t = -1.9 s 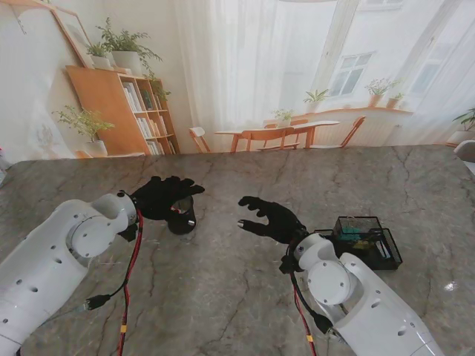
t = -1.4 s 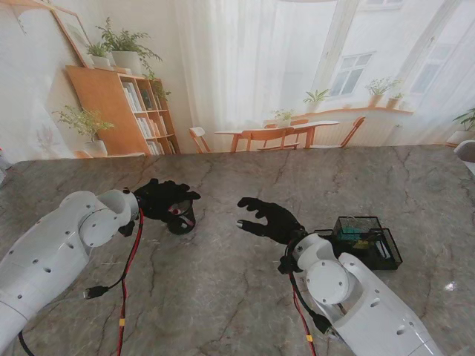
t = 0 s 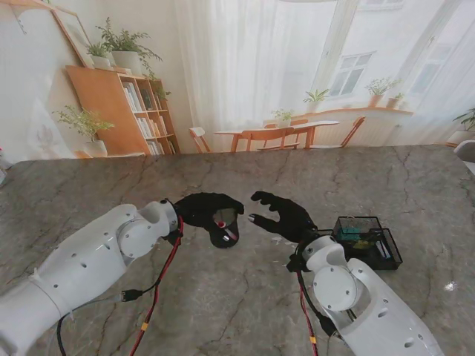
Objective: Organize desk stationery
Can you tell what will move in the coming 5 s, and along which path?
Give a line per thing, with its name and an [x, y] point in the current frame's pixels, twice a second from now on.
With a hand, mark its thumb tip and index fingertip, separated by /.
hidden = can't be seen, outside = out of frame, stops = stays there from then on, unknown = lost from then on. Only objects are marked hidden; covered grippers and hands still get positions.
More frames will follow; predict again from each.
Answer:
black mesh pen holder with pens: [223, 226] [247, 235] [249, 239] [249, 239] [248, 238] [248, 238] [247, 238] [247, 239] [250, 242] [261, 237] [283, 242]
left robot hand: [227, 240]/[242, 211] [249, 248]/[261, 218] [254, 251]/[266, 220] [238, 245]/[246, 210] [215, 235]/[219, 196] [194, 228]/[195, 186] [182, 228]/[181, 189] [180, 227]/[179, 189] stops
right robot hand: [250, 218]/[252, 198] [257, 214]/[259, 192] [257, 214]/[260, 192] [252, 220]/[254, 195] [246, 228]/[246, 199] [242, 240]/[235, 205] [239, 255]/[218, 214] [237, 256]/[212, 220] [248, 259]/[220, 233] [259, 255]/[234, 233] [279, 259]/[257, 237]

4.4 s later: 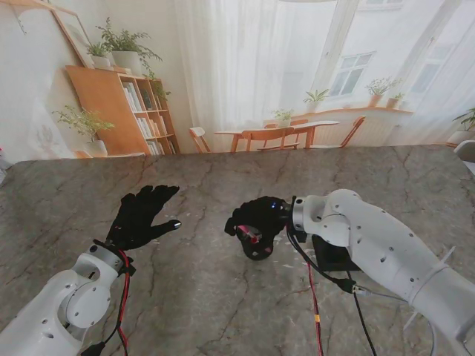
black mesh pen holder with pens: [257, 237] [279, 240] [293, 246] [296, 248] stops
left robot hand: [179, 224]/[178, 188] [180, 224]/[179, 188] [181, 225]/[180, 189] [182, 225]/[181, 190] [182, 225]/[181, 190] [182, 225]/[181, 190] [182, 225]/[181, 190] [182, 225]/[181, 190] [181, 224]/[180, 189] [176, 222]/[174, 188] [171, 214]/[169, 184]
right robot hand: [255, 254]/[229, 233] [275, 258]/[252, 236] [289, 264]/[268, 240] [293, 266]/[270, 241] [291, 269]/[269, 240] [286, 266]/[266, 238] [286, 265]/[267, 241] [284, 260]/[267, 236] [285, 243]/[271, 215] [301, 198]/[303, 173] [303, 194]/[306, 174]

